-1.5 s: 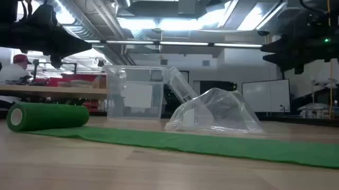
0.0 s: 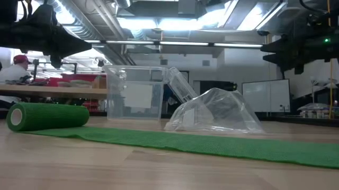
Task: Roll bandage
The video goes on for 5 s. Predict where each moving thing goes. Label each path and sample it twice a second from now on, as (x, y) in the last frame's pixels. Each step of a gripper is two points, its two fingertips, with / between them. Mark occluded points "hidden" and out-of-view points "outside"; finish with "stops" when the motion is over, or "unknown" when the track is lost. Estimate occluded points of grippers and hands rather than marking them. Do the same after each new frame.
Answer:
robot's left gripper: (91, 47)/(91, 47) (91, 47)/(91, 47) (91, 47)/(91, 47) (91, 47)/(91, 47) (91, 33)/(91, 33) outside outside (72, 33)/(72, 33) (48, 60)/(48, 60) (40, 84)/(40, 84) (47, 86)/(47, 86)
robot's right gripper: (260, 51)/(262, 60) (260, 51)/(262, 60) (260, 51)/(262, 60) (260, 51)/(262, 59) (260, 50)/(262, 59) (260, 46)/(260, 57) (263, 39)/(260, 54) (264, 38)/(260, 54) (269, 44)/(264, 56) (274, 26)/(274, 27) (266, 9)/(265, 10)

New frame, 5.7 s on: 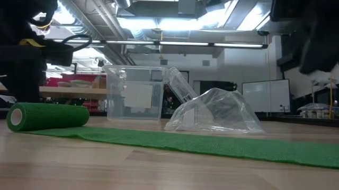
green bandage roll: (48, 117) (51, 117) (53, 117) (57, 117) (60, 118) (63, 118) (74, 118) (98, 119) (112, 120) (130, 121) (143, 122)
robot's left gripper: (37, 116)/(37, 116) (45, 113)/(45, 113) (51, 125)/(51, 125) (58, 123)/(58, 123) (66, 108)/(66, 108) (54, 117)/(54, 117) (54, 116)/(54, 116) (65, 109)/(65, 109) (84, 117)/(84, 117) (112, 111)/(112, 111) (126, 111)/(126, 111)
robot's right gripper: (309, 76)/(308, 77) (321, 97)/(321, 98) (315, 96)/(315, 97) (315, 96)/(314, 96) outside outside outside outside outside outside outside

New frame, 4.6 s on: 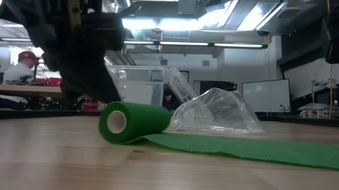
green bandage roll: (135, 121) (145, 122) (170, 123) (178, 123) (181, 124) (172, 123) (180, 123) (193, 125) (208, 126) stops
robot's left gripper: (117, 105)/(117, 105) (132, 116)/(132, 116) (166, 98)/(166, 98) (159, 113)/(159, 113) (190, 96)/(190, 96) (169, 105)/(169, 105) (155, 112)/(155, 112) (163, 132)/(163, 132) (185, 114)/(185, 114) (193, 106)/(193, 106) (216, 99)/(216, 99)

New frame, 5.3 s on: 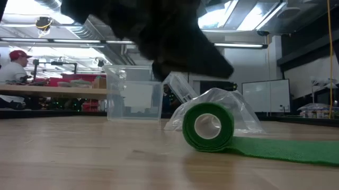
green bandage roll: (208, 126) (208, 126) (242, 127) (232, 128) (222, 128) (222, 128) (222, 128) (223, 128) (225, 128) (225, 128) (246, 127)
robot's left gripper: (230, 74)/(230, 74) (167, 103)/(167, 103) (210, 120)/(210, 120) (248, 73)/(248, 73) (252, 59)/(263, 49) (228, 59)/(241, 43) (189, 56)/(197, 43) (186, 106)/(200, 92) (201, 120)/(219, 105) (199, 123)/(216, 108) (202, 122)/(232, 95)

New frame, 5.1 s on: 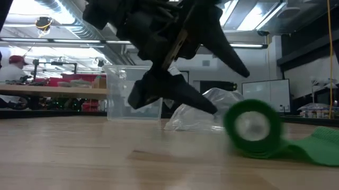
green bandage roll: (252, 127) (293, 129) (303, 129) (323, 129) (327, 128) (327, 128) (329, 127) (333, 127) stops
robot's left gripper: (215, 112)/(245, 79) (237, 123)/(272, 83) (243, 131)/(279, 92) (270, 144)/(315, 106) (303, 138)/outside (304, 138)/outside (305, 132)/outside outside (308, 179)/outside (321, 168)/outside (323, 158)/(334, 152)

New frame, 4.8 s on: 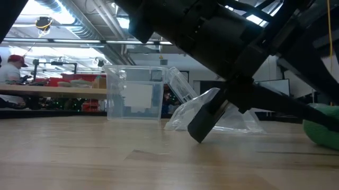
robot's left gripper: (324, 162)/(336, 155) (319, 157)/(329, 151) (270, 170)/(274, 168) (253, 146)/(253, 146) (257, 113)/(257, 113) (280, 115)/(280, 115) (327, 117)/(327, 117) (313, 109)/(313, 109) (308, 114)/(308, 114) (313, 115)/(313, 115) (309, 150)/(309, 150)

